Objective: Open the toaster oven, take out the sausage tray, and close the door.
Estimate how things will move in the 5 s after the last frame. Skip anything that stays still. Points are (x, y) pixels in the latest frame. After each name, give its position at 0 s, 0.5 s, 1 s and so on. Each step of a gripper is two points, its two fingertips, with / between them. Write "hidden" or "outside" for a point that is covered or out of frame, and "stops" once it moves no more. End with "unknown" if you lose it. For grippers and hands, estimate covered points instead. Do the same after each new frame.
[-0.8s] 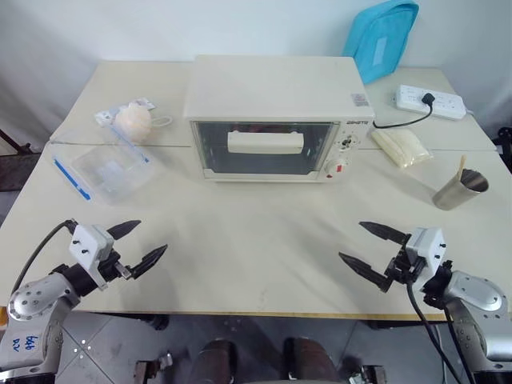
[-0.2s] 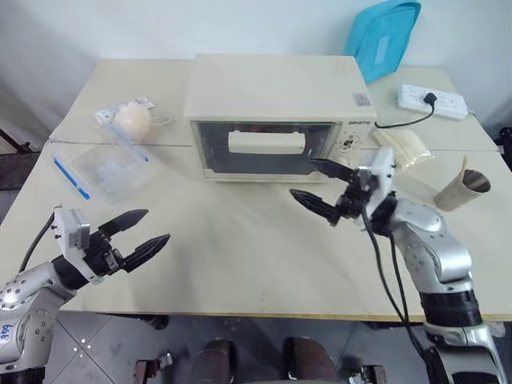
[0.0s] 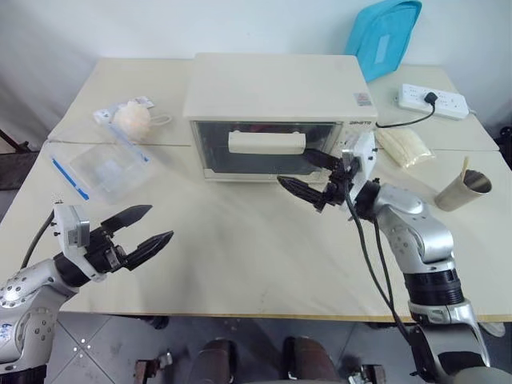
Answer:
glass oven door with white handle: (265, 150) (264, 159) (264, 170) (266, 187) (264, 204) (259, 209) (255, 209) (251, 209) (246, 209) (244, 207) (250, 206)
metal baking tray: (264, 130) (262, 130) (262, 130) (265, 130) (265, 130) (260, 130) (256, 130) (251, 130) (245, 133) (244, 147) (253, 170)
straight red sausage: (235, 130) (234, 130) (234, 130) (237, 130) (237, 130) (232, 130) (227, 130) (222, 131) (216, 134) (216, 147) (225, 171)
curved red sausage: (266, 124) (265, 124) (264, 124) (267, 124) (268, 124) (262, 124) (258, 123) (253, 123) (250, 126) (252, 141) (262, 164)
left gripper: (153, 206)/(174, 232) (155, 202)/(177, 226) (162, 158)/(170, 165) (191, 173)/(196, 177) (214, 192)/(216, 194) (212, 206)/(215, 211) (162, 190)/(190, 210) (176, 172)/(203, 193) (186, 151)/(211, 172) (187, 136)/(210, 155) (177, 151)/(197, 162)
right gripper: (301, 152)/(277, 178) (294, 162)/(270, 196) (291, 181)/(276, 222) (319, 200)/(303, 238) (355, 206)/(334, 239) (294, 150)/(274, 191) (261, 130)/(248, 158) (255, 135)/(250, 150) (250, 144)/(250, 150) (250, 164)/(251, 169) (262, 190)/(264, 195)

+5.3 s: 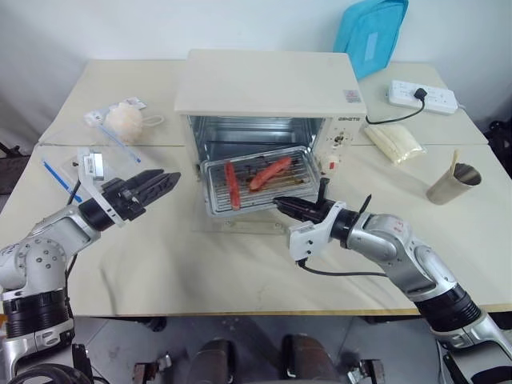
glass oven door with white handle: (254, 206) (253, 206) (254, 206) (253, 206) (253, 206) (254, 206) (253, 204) (255, 189) (264, 154) (266, 147) (273, 147)
metal baking tray: (261, 181) (252, 188) (246, 189) (235, 194) (191, 206) (148, 229) (122, 224) (120, 224) (151, 228) (217, 237) (269, 232)
straight red sausage: (232, 185) (221, 193) (217, 196) (214, 200) (182, 214) (140, 243) (114, 252) (113, 251) (139, 252) (188, 253) (237, 239)
curved red sausage: (270, 173) (260, 177) (257, 179) (256, 187) (240, 209) (194, 214) (147, 208) (109, 214) (142, 214) (209, 218) (263, 216)
left gripper: (164, 170)/(181, 174) (205, 195)/(207, 197) (208, 196)/(209, 201) (205, 202)/(204, 205) (166, 223)/(166, 226) (128, 255)/(130, 258) (110, 258)/(112, 261) (109, 256)/(112, 259) (131, 257)/(134, 260) (183, 252)/(183, 256) (232, 236)/(230, 240)
right gripper: (273, 199)/(276, 206) (266, 206)/(269, 212) (262, 208)/(266, 215) (268, 207)/(271, 219) (304, 188)/(295, 223) (330, 212)/(330, 214) (318, 220)/(318, 223) (306, 207)/(305, 212) (335, 180)/(328, 198) (357, 221)/(346, 263) (380, 243)/(364, 284)

